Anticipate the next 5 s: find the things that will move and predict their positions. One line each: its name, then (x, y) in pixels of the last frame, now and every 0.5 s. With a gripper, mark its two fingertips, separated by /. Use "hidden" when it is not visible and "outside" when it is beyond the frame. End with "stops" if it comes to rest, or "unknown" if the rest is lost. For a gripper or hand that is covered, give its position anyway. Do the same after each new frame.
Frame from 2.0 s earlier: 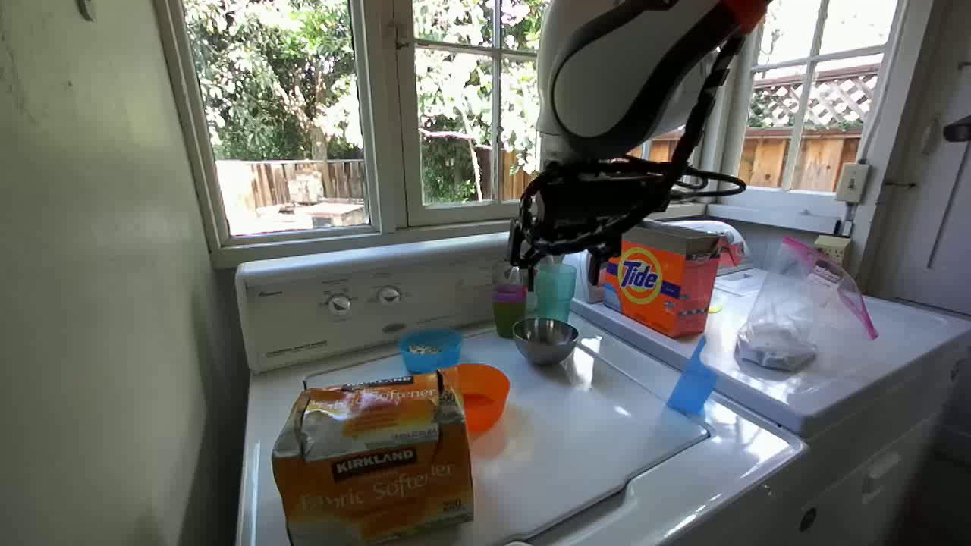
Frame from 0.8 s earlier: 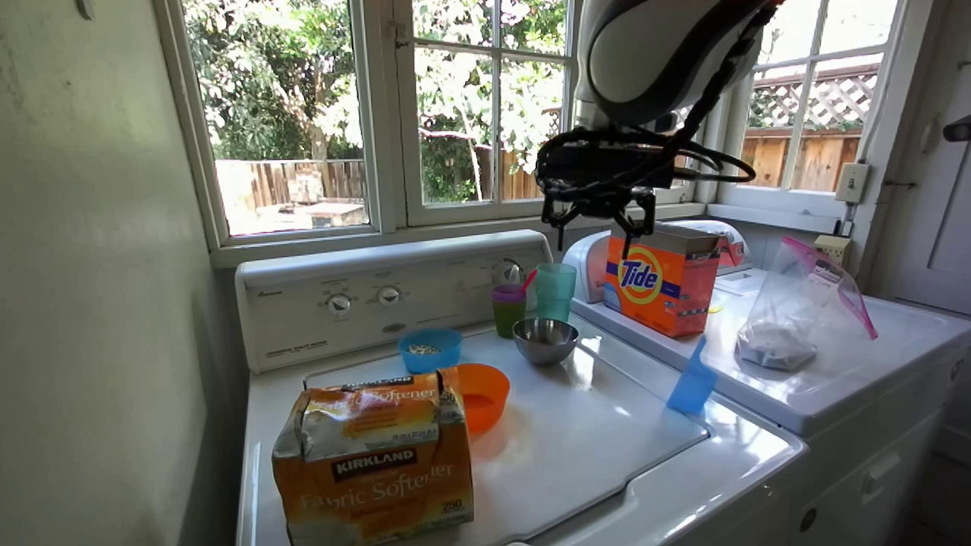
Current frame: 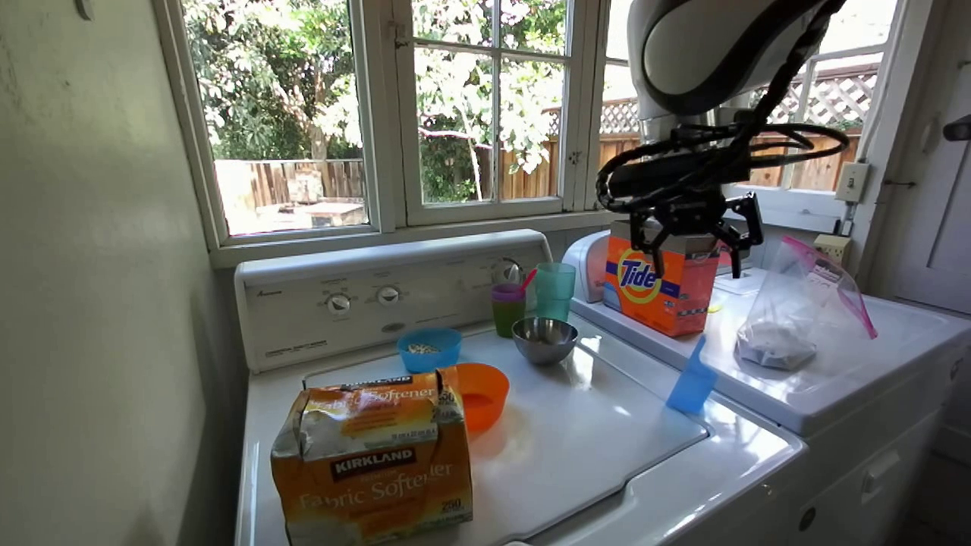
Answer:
blue plastic scoop: (693, 382) (693, 382) (693, 382) (693, 382) (693, 382) (693, 382) (696, 383) (699, 383) (703, 378) (712, 357) (743, 293)
gripper: (735, 277)/(664, 278) (727, 279)/(658, 280) (725, 295)/(661, 289) (737, 325)/(672, 315) (751, 341)/(685, 330) (754, 341)/(688, 333) (755, 349)/(688, 342) (746, 357)/(698, 352) (726, 355)/(712, 354) (717, 334)/(711, 333) (748, 268)/(742, 267)

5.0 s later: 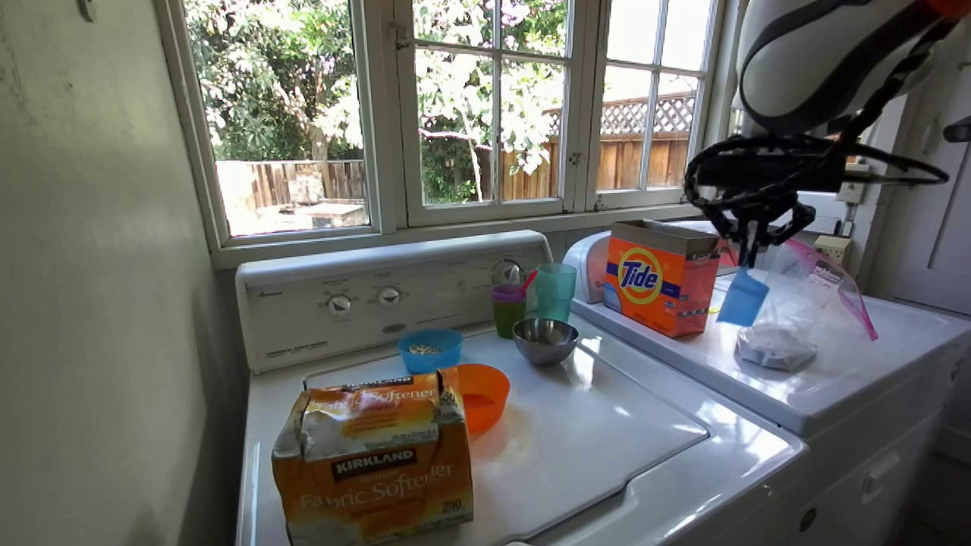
blue plastic scoop: (743, 293) (764, 252) (775, 211) (824, 191) (820, 183) (824, 179) (829, 176) (843, 177) (862, 205) (857, 220) (848, 232)
gripper: (748, 268)/(742, 267) (773, 229)/(767, 228) (785, 185)/(779, 183) (835, 161)/(828, 161) (828, 151)/(822, 151) (839, 161)/(833, 161) (837, 151)/(831, 151) (850, 149)/(845, 149) (866, 178)/(861, 179) (857, 200)/(851, 201) (848, 204)/(842, 205)

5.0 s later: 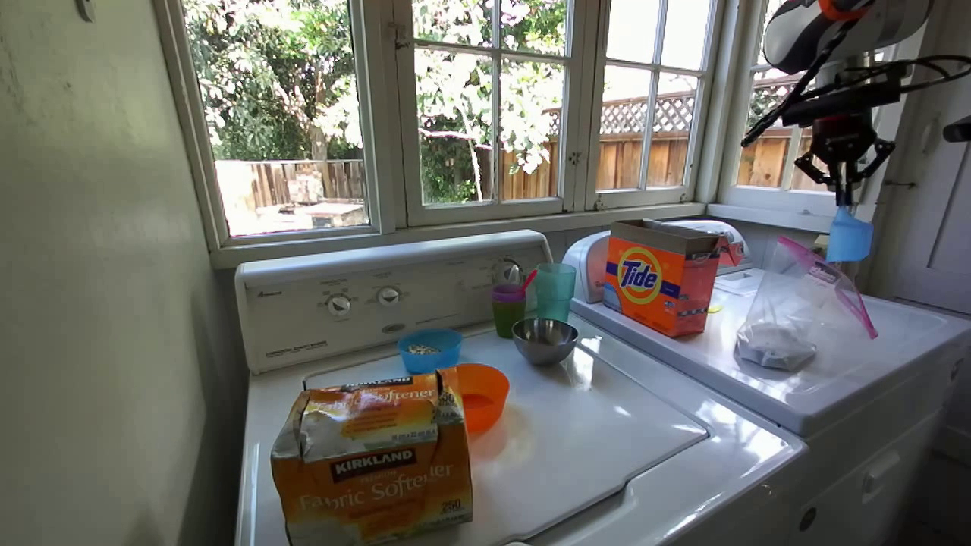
blue plastic scoop: (848, 232) (867, 216) (868, 212) (853, 221) (848, 230) (845, 236) (849, 240) (855, 247) (858, 253) (861, 260) (854, 262)
gripper: (848, 204)/(842, 205) (871, 186)/(865, 187) (867, 183)/(861, 184) (854, 194)/(849, 194) (844, 203)/(839, 204) (841, 210)/(836, 210) (845, 213)/(840, 214) (845, 216)/(839, 217) (848, 224)/(842, 224) (863, 230)/(857, 230) (860, 229)/(855, 230)

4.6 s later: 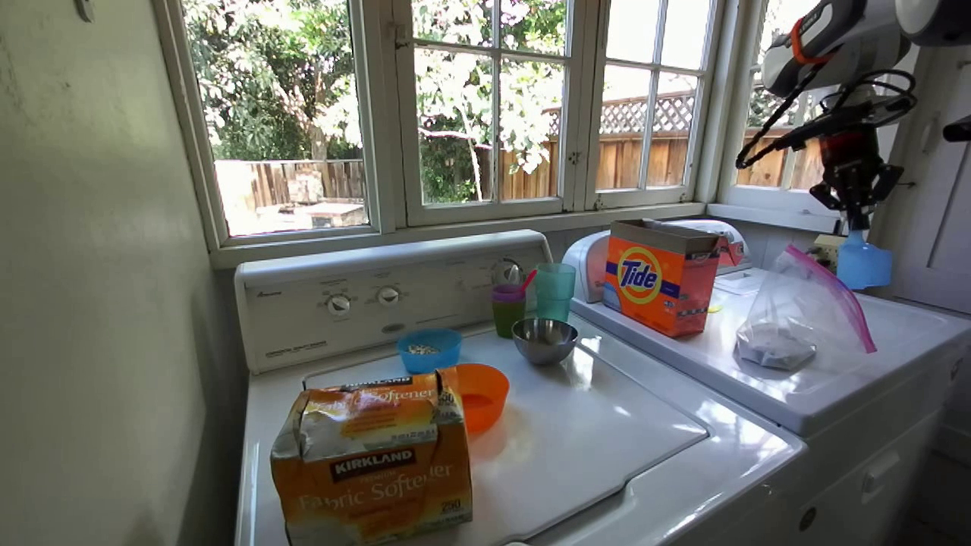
blue plastic scoop: (862, 261) (851, 262) (841, 263) (829, 267) (816, 278) (817, 282) (812, 284) (793, 275) (789, 270) (799, 273) (809, 277)
gripper: (862, 230)/(857, 231) (857, 229)/(852, 230) (845, 229)/(841, 230) (834, 239)/(831, 240) (818, 252)/(816, 253) (821, 255)/(819, 255) (813, 258)/(810, 258) (794, 250)/(791, 250) (794, 245)/(790, 245) (796, 251)/(791, 251) (811, 253)/(807, 253)

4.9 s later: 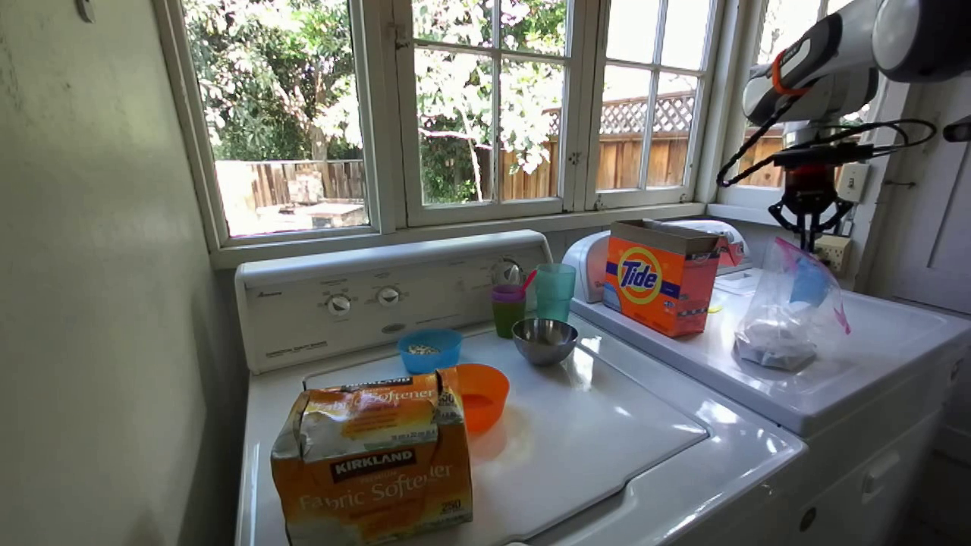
blue plastic scoop: (810, 278) (798, 274) (786, 270) (805, 282) (812, 292) (782, 287) (759, 277) (806, 300) (823, 307) (790, 300) (757, 293)
gripper: (809, 253)/(804, 253) (806, 250)/(801, 250) (786, 246)/(782, 246) (832, 261)/(829, 261) (799, 268)/(796, 268) (784, 265)/(782, 265) (761, 254)/(760, 254) (812, 277)/(811, 277) (813, 284)/(812, 285) (758, 285)/(756, 286) (744, 267)/(741, 267)

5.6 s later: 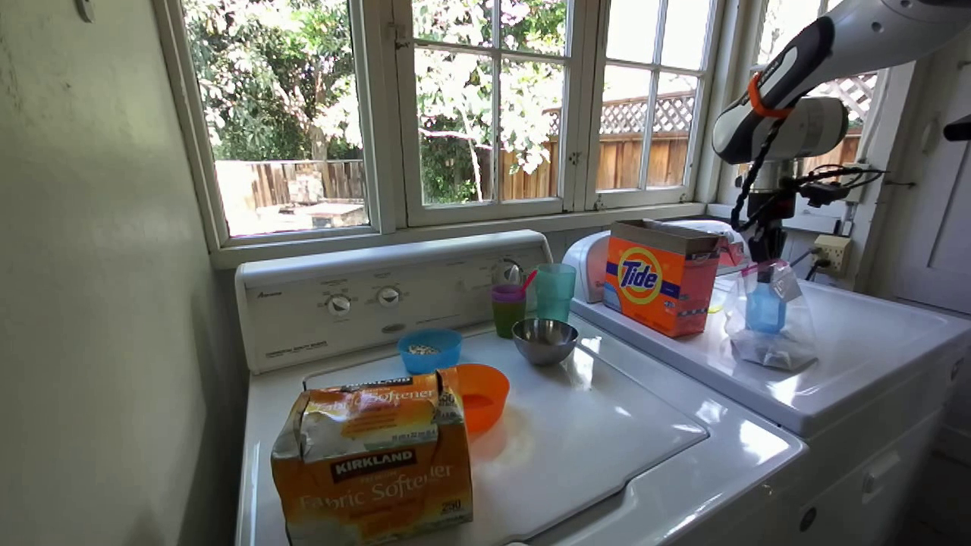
blue plastic scoop: (765, 305) (773, 301) (780, 311) (778, 318) (777, 326) (775, 331) (768, 327) (762, 320) (770, 314) (779, 308) (784, 305)
gripper: (765, 282)/(764, 282) (772, 276)/(771, 277) (775, 287)/(774, 288) (771, 293)/(770, 294) (771, 303)/(769, 304) (773, 309)/(771, 309) (769, 306)/(767, 305) (764, 297)/(762, 296) (769, 285)/(767, 284) (775, 285)/(773, 283) (793, 277)/(791, 276)

